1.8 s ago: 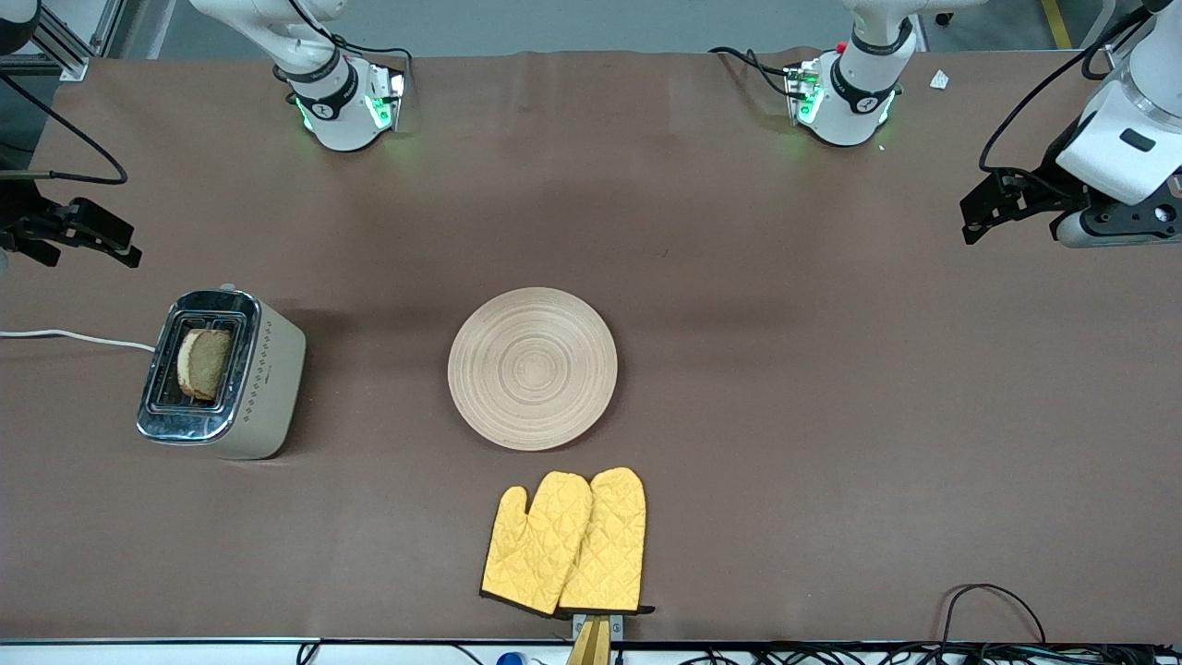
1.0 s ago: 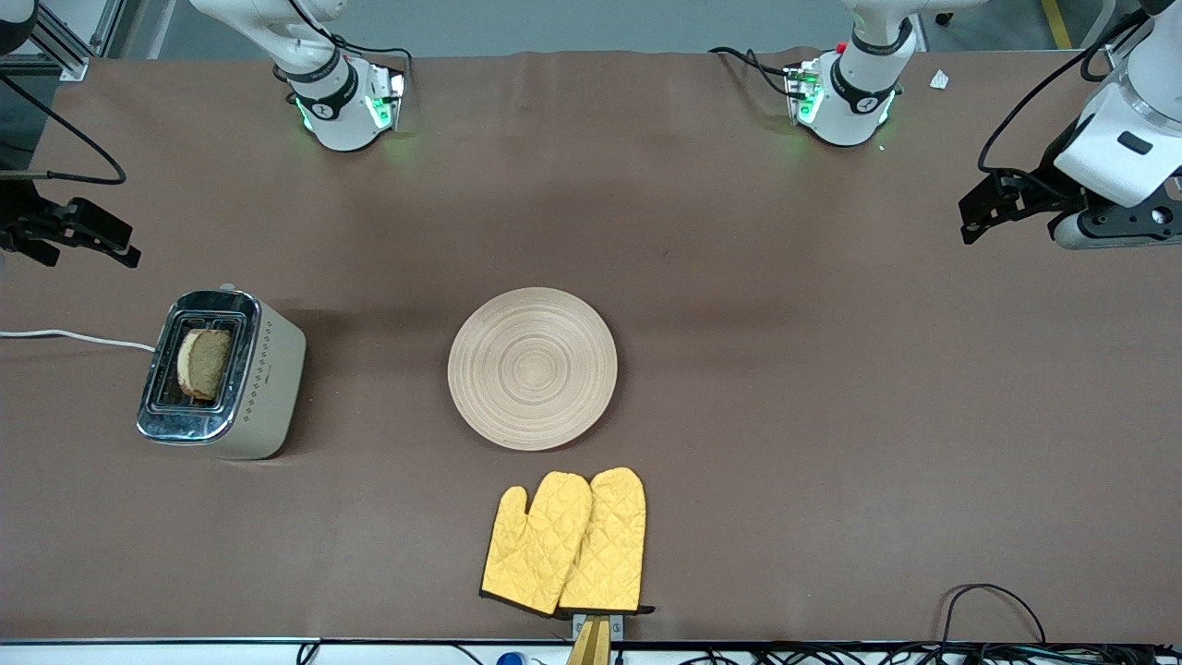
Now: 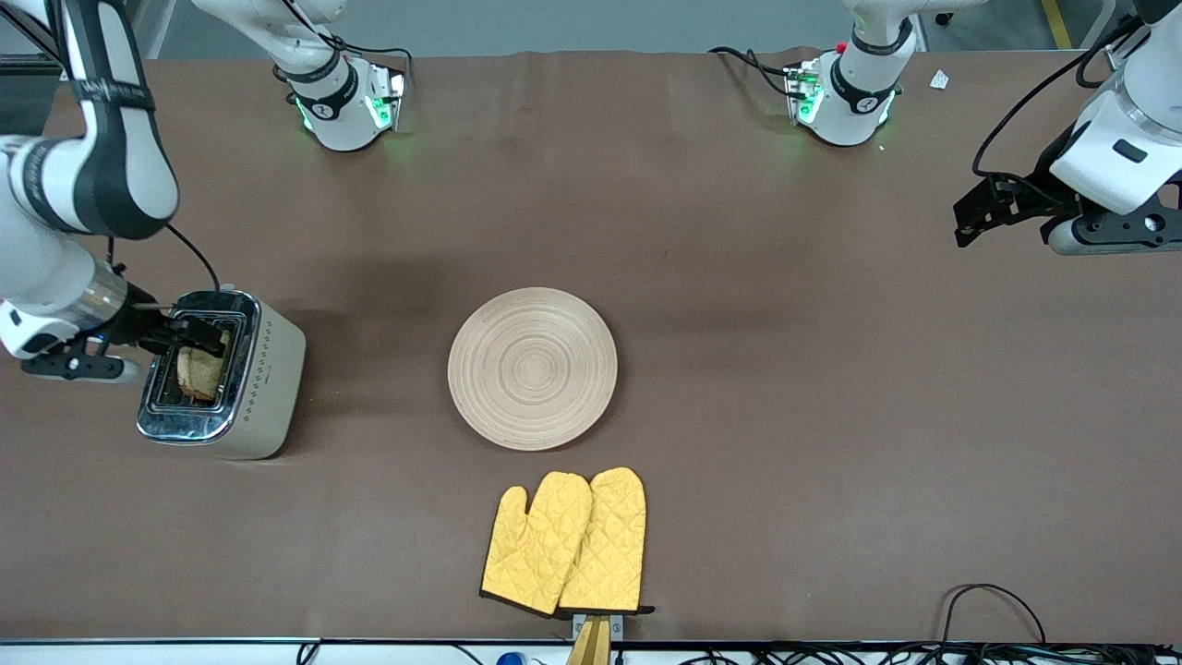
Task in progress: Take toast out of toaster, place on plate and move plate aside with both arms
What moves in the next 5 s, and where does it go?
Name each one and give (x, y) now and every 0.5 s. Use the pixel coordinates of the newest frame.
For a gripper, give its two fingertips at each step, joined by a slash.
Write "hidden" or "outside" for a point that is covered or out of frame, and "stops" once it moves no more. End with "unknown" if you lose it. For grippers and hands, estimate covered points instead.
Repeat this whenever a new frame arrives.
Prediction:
slice of toast: (203, 364) (206, 363) (197, 354) (212, 344) (335, 355) (454, 359) (531, 350) (493, 364) stops
robot's left gripper: (961, 240)/(1040, 237) (961, 241)/(1041, 238) (961, 241)/(1041, 238) (962, 241)/(1041, 238) (962, 241)/(1042, 238) (966, 241)/(1043, 238) (966, 242)/(1043, 239) (959, 241)/(1033, 239) (965, 240)/(1034, 238) (950, 246)/(1013, 246) (901, 272)/(950, 275)
robot's right gripper: (160, 347)/(216, 351) (181, 369)/(226, 371) (183, 375)/(191, 375) (142, 339)/(150, 339) (260, 364)/(266, 365) (442, 365)/(448, 366) (511, 358)/(517, 359) (462, 374)/(468, 375) (440, 377)/(446, 378) (445, 387)/(450, 389) (460, 379)/(464, 381)

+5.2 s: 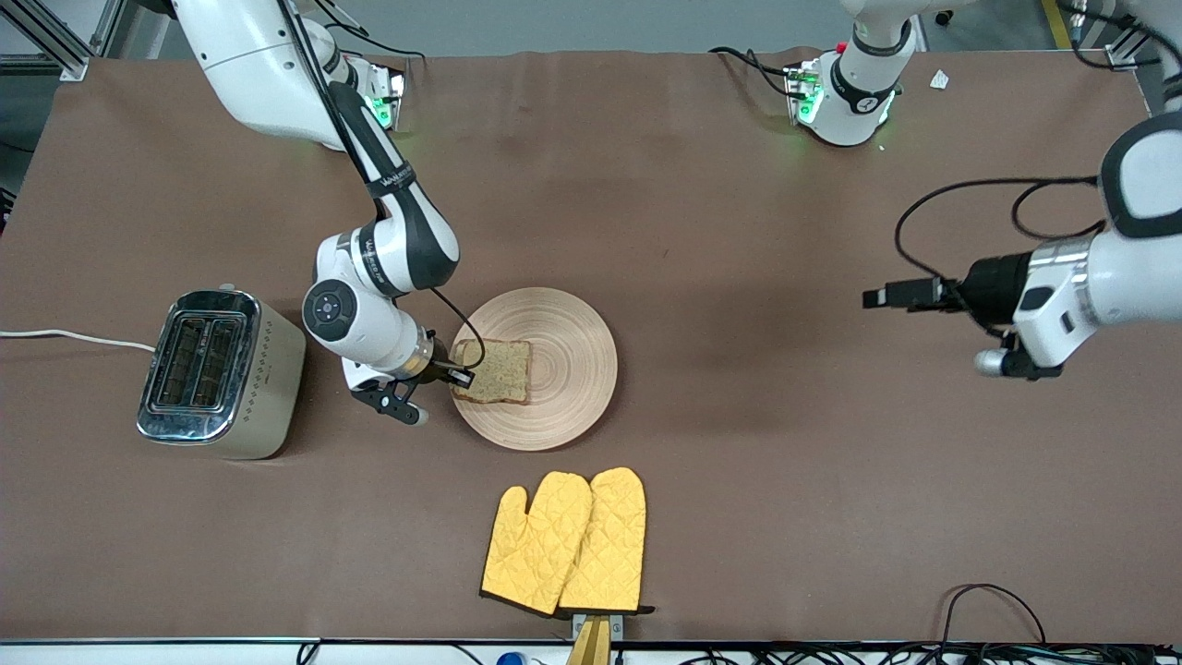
slice of toast: (493, 371) (487, 373) (484, 373) (484, 373) (484, 373) (484, 373) (484, 373) (485, 371) (496, 392) (532, 442) (699, 464)
round wooden plate: (532, 368) (532, 368) (532, 368) (532, 368) (532, 368) (532, 368) (532, 368) (532, 368) (544, 389) (584, 434) (752, 455)
robot's left gripper: (863, 301)/(904, 305) (776, 355)/(812, 359) (703, 373)/(735, 378) (646, 369)/(667, 378) (619, 360)/(635, 370) (612, 357)/(625, 365) (606, 359)/(617, 367) (601, 359)/(607, 362) (601, 376)/(604, 377) (661, 413)/(663, 413) (830, 432)/(831, 432)
robot's right gripper: (457, 378)/(462, 380) (416, 372)/(447, 381) (332, 381)/(384, 399) (207, 355)/(267, 368) (100, 298)/(170, 305) (64, 278)/(139, 280) (71, 273)/(147, 273) (61, 264)/(138, 263) stops

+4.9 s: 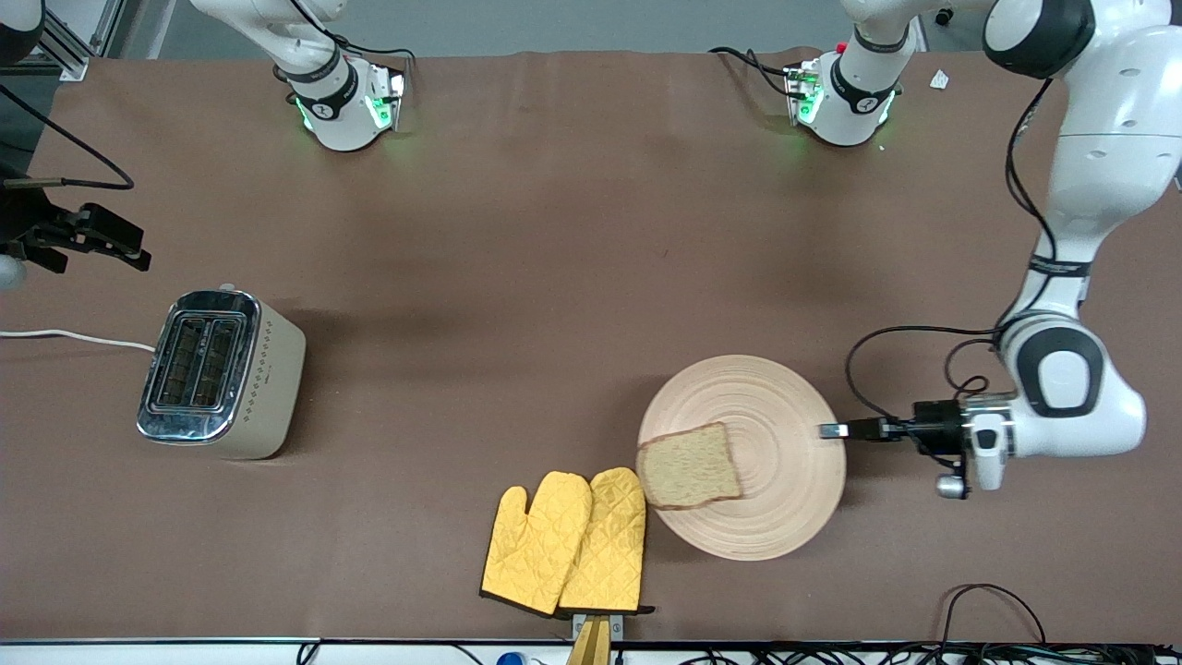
slice of toast: (689, 465) (777, 448) (810, 426) (835, 409) stops
round wooden plate: (742, 456) (825, 441) (857, 419) (881, 403) stops
robot's left gripper: (817, 432)/(818, 432) (903, 416)/(903, 417) (944, 396)/(944, 396) (953, 377)/(954, 378) (958, 380)/(959, 386) (993, 406)/(1009, 413) (962, 406)/(1014, 410) (939, 348)/(1007, 352) (959, 271)/(1039, 277) (970, 222)/(1052, 224) (968, 193)/(1048, 194)

